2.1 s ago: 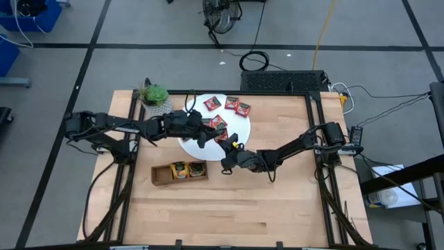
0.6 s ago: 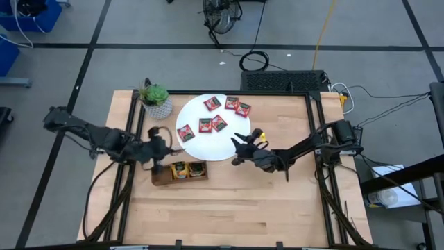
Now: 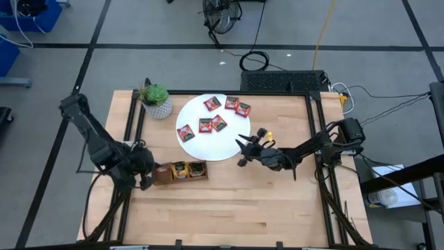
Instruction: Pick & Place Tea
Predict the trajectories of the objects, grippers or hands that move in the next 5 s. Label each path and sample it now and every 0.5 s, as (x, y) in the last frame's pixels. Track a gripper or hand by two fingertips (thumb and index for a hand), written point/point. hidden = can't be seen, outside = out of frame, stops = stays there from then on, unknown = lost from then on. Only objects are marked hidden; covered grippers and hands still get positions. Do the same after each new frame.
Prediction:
robot's left gripper: (162, 167)/(162, 167) (163, 170)/(163, 170) (164, 169)/(164, 169) (164, 166)/(164, 167) (163, 165)/(164, 166) (162, 157)/(167, 165) (166, 175)/(167, 181) (165, 171)/(165, 172) (165, 174)/(165, 174) (166, 175)/(166, 175) (158, 167)/(158, 167)

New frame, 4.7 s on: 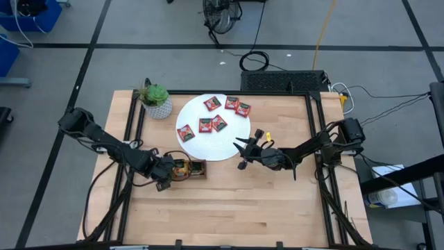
robot's left gripper: (164, 171)/(164, 172) (159, 165)/(159, 165) (165, 168)/(165, 168) (182, 158)/(182, 158) (177, 142)/(178, 145) (179, 138)/(179, 140) stops
robot's right gripper: (233, 141)/(234, 138) (233, 141)/(234, 138) (233, 141)/(234, 138) (233, 142)/(235, 138) (225, 152)/(226, 148) (236, 117)/(239, 111) (233, 122)/(236, 114) (240, 115)/(243, 108) (239, 118)/(242, 111) (241, 113)/(241, 113) (225, 124)/(225, 123)

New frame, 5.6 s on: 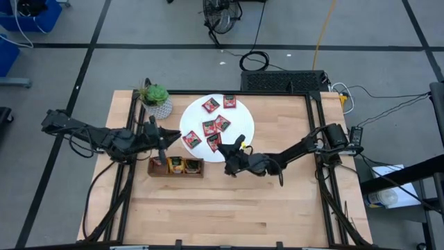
red tea bag: (215, 142) (215, 144) (216, 144) (216, 145) (211, 147) (165, 161) (159, 164) (160, 163) (161, 164) (162, 164) hidden
robot's left gripper: (182, 131)/(183, 134) (206, 133)/(208, 138) (213, 140)/(217, 144) (214, 141)/(216, 143) (211, 145)/(211, 145) (168, 157)/(168, 157) (159, 161)/(159, 161) (162, 160)/(162, 160) (162, 159)/(163, 161) (163, 165)/(164, 169) (160, 172)/(160, 172)

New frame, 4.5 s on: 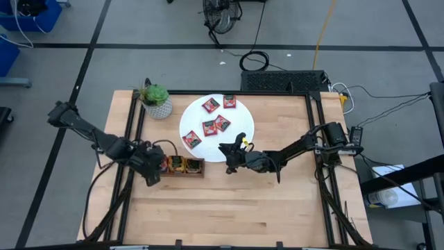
human hand: outside outside outside outside outside outside outside outside (242, 243)/(247, 228) (248, 236)/(254, 223) (245, 241)/(250, 227)
robot's left gripper: (163, 165)/(164, 169) (160, 172)/(160, 172) (161, 168)/(161, 168) (161, 162)/(161, 162) (160, 165)/(160, 165) (186, 153)/(186, 154) (185, 142)/(185, 144) (180, 124)/(181, 130) stops
robot's right gripper: (218, 145)/(218, 144) (218, 145)/(218, 144) (218, 146)/(218, 144) (218, 146)/(219, 144) (218, 146)/(219, 144) (218, 145)/(219, 143) (223, 134)/(224, 132) (228, 110)/(232, 101) (228, 111)/(230, 102) (235, 106)/(237, 98) (232, 111)/(234, 102)

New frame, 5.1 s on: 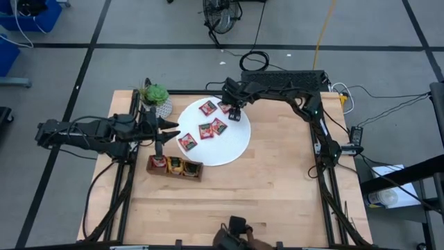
red tea bag: (225, 106) (225, 106) hidden hidden (203, 140) (205, 140) (206, 140) (206, 140) (206, 139) (207, 139) (195, 140)
robot's left gripper: (180, 124)/(182, 131) (180, 124)/(182, 130) (180, 124)/(182, 130) (180, 124)/(182, 130) (180, 119)/(181, 125) (187, 123)/(188, 129) (208, 131)/(210, 135) (207, 134)/(210, 138) (201, 135)/(204, 138) (202, 134)/(206, 137) (205, 138)/(205, 138)
robot's right gripper: (231, 111)/(233, 103) (226, 112)/(227, 105) (229, 110)/(229, 109) (219, 116)/(219, 115) (204, 139)/(204, 139) (209, 137)/(210, 137) stops

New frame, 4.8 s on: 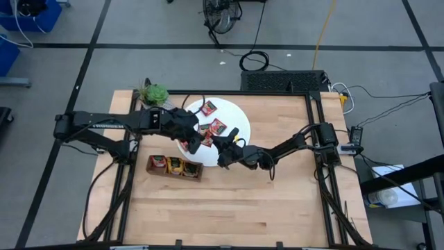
red tea bag: (207, 139) (178, 142) (162, 165) hidden hidden hidden hidden hidden hidden hidden hidden
robot's left gripper: (205, 137)/(206, 138) (184, 137)/(184, 137) (152, 161)/(152, 161) (157, 168)/(157, 168) (157, 167)/(157, 167) (155, 151)/(155, 157) (157, 166)/(157, 169) (161, 168)/(162, 169) (160, 171)/(160, 171) (157, 167)/(157, 168) (156, 165)/(156, 165)
robot's right gripper: (210, 137)/(210, 137) (218, 137)/(220, 133) (235, 137)/(237, 133) stops

